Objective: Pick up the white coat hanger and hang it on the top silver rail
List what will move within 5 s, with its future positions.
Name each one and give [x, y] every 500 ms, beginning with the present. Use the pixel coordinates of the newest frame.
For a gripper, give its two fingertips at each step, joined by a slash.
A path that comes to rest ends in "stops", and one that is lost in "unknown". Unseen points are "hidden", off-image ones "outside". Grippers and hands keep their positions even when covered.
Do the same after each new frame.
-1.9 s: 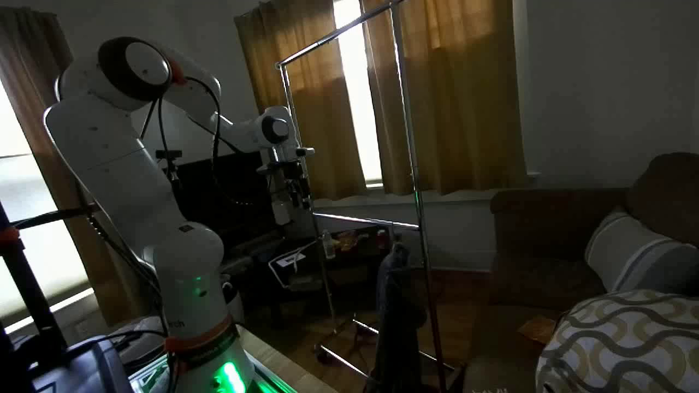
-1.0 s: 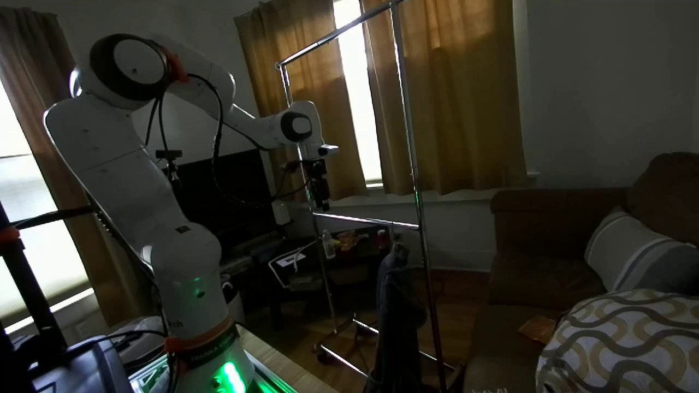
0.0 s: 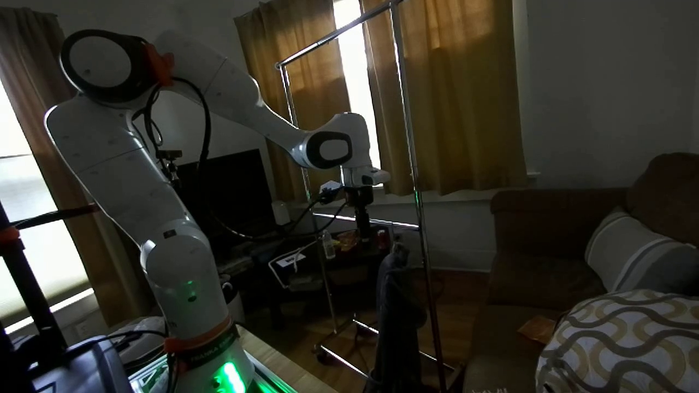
gripper: [366, 250]/[362, 239] [373, 252]/[365, 244] [405, 269]/[390, 261] [418, 271]/[400, 264] [419, 273]/[400, 265] [448, 321]/[424, 304] [493, 388]/[458, 360] outside/[469, 377] outside/[477, 389] outside outside

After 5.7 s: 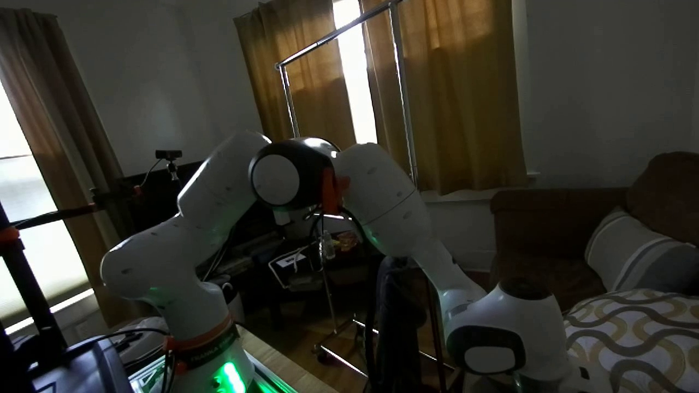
white coat hanger: hidden hidden hidden hidden [614, 384] [557, 348] [469, 296] [441, 274] [439, 271] [419, 249] [386, 225]
gripper: outside outside outside outside outside [509, 344]/[502, 341] [445, 290]/[439, 288] [418, 269]/[412, 267] [418, 270]/[412, 268] [398, 246]/[393, 244] [366, 217]/[362, 214]

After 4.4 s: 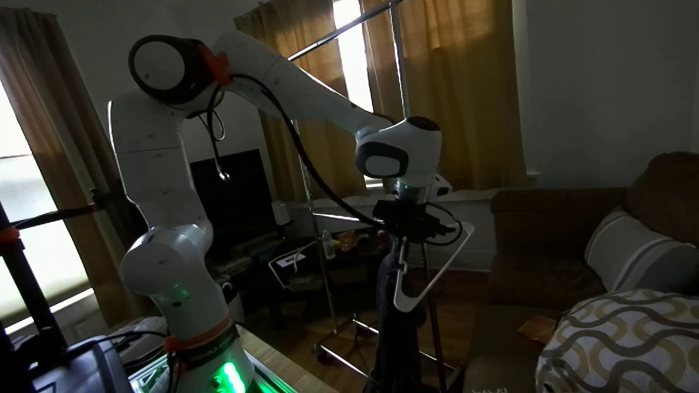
white coat hanger: [426, 254] [390, 230] [372, 206] [355, 182] [345, 168] [340, 143] [335, 120] [332, 109] [331, 103] [331, 94] [334, 81]
gripper: [404, 252]/[399, 250] [371, 222]/[366, 220] [350, 192]/[347, 189] [333, 159]/[330, 155] [333, 158]/[330, 154] [330, 134]/[327, 131] [323, 109]/[320, 105] [320, 96]/[317, 92] [320, 94]/[318, 91] [319, 85]/[316, 82] [322, 74]/[319, 71]

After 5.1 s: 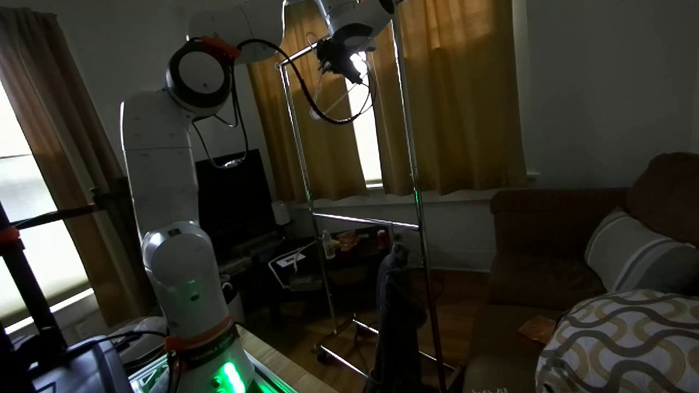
white coat hanger: [334, 80] [337, 76] [337, 74] [335, 66] [338, 64] [342, 63] [343, 63] [343, 63] [349, 66] [353, 67] [355, 67]
gripper: [322, 73]/[319, 70] [324, 70]/[321, 67] [322, 70]/[319, 67] [320, 59]/[316, 57] [326, 58]/[323, 55] [329, 56]/[326, 53] [331, 55]/[327, 53] [331, 55]/[327, 53] [339, 58]/[336, 55] [342, 57]/[339, 55] [344, 52]/[341, 49]

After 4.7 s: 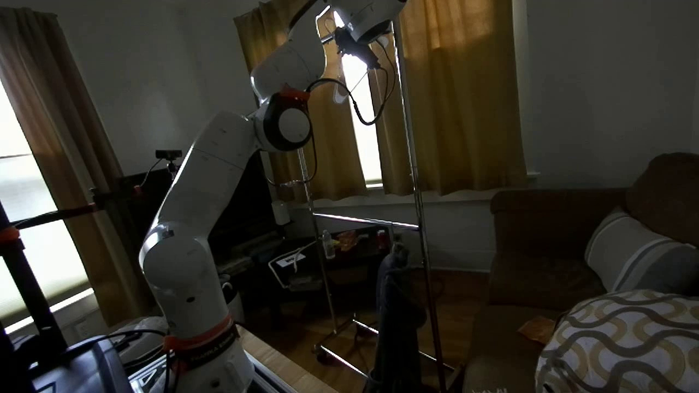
white coat hanger: [354, 67] [356, 67] [358, 67] [361, 68] [363, 69] [365, 72] [366, 76] [355, 88] [349, 89] [344, 88] [342, 83]
dark denim garment: [398, 320] [399, 320] [400, 320] [402, 319] [404, 319] [408, 318] [414, 318] stops
gripper: [342, 56]/[338, 54] [346, 50]/[342, 48] [350, 50]/[347, 48] [352, 53]/[349, 51] [353, 56]/[351, 53] [354, 57]/[352, 54] [358, 67]/[353, 57] [350, 68]/[345, 59] [342, 69]/[340, 65] [331, 71]/[328, 68] [323, 72]/[320, 69]

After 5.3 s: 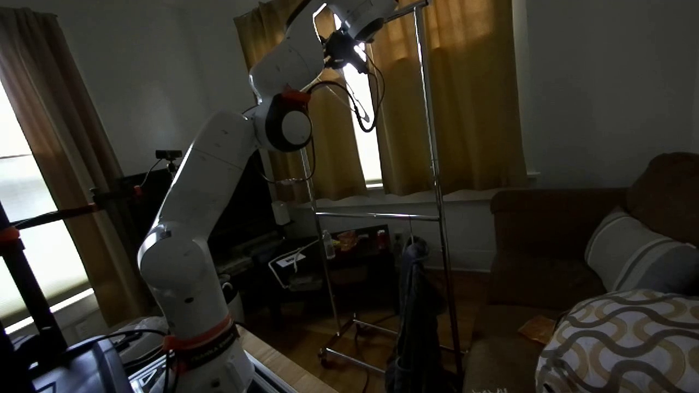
white coat hanger: [342, 80] [341, 70] [344, 62] [349, 57] [354, 57] [356, 58] [358, 60] [359, 61] [360, 64] [362, 67] [366, 68]
gripper: [320, 70]/[316, 67] [317, 63]/[313, 60] [322, 55]/[318, 53] [328, 50]/[324, 49] [333, 51]/[328, 50] [337, 51]/[333, 50] [339, 52]/[335, 51] [341, 51]/[337, 50] [345, 53]/[341, 51] [349, 58]/[345, 55] [351, 64]/[336, 54]

